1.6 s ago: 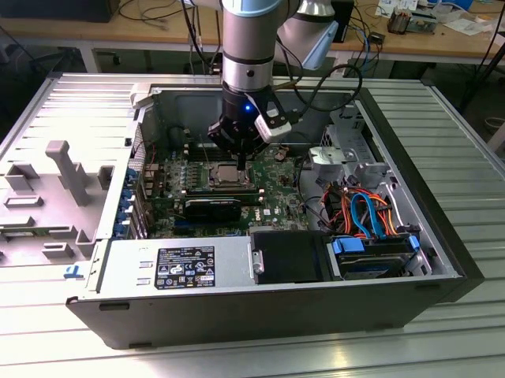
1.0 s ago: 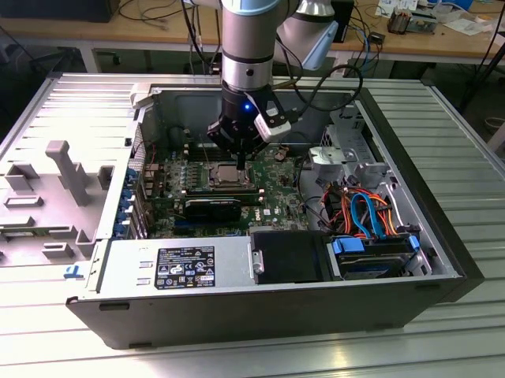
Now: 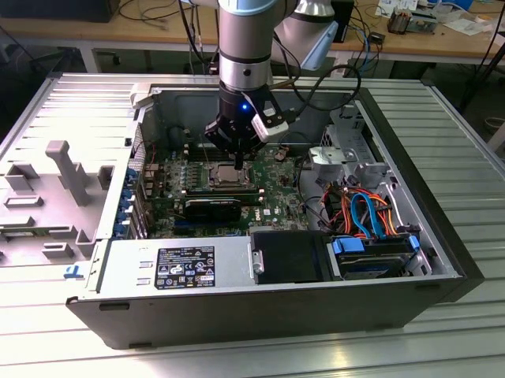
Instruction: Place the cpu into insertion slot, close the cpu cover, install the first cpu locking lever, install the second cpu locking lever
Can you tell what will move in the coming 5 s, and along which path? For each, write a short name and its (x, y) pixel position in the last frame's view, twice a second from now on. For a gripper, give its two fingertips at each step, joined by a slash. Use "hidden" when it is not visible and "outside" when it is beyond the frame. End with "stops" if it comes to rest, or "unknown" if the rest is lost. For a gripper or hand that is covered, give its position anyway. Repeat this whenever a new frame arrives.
gripper: (239, 166)/(238, 166) (239, 166)/(238, 166) (234, 166)/(233, 166) (229, 165)/(229, 165) (228, 165)/(228, 165) (228, 165)/(228, 165) (228, 164)/(228, 164) stops

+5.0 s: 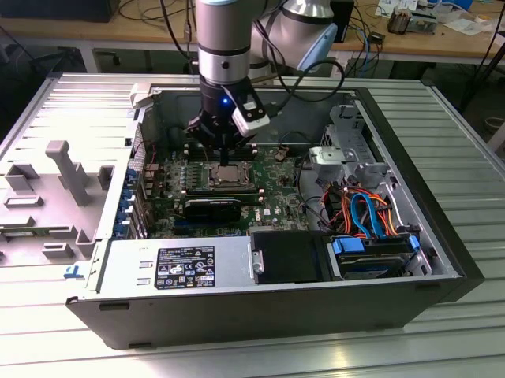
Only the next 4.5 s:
gripper: (225, 162)/(225, 162) (223, 162)/(223, 162) (221, 162)/(221, 162) (219, 162)/(219, 162) (217, 162)/(217, 162) (213, 160)/(213, 160) (209, 160)/(208, 160) (205, 159)/(204, 159) (202, 158)/(201, 158) (200, 156)/(199, 156)

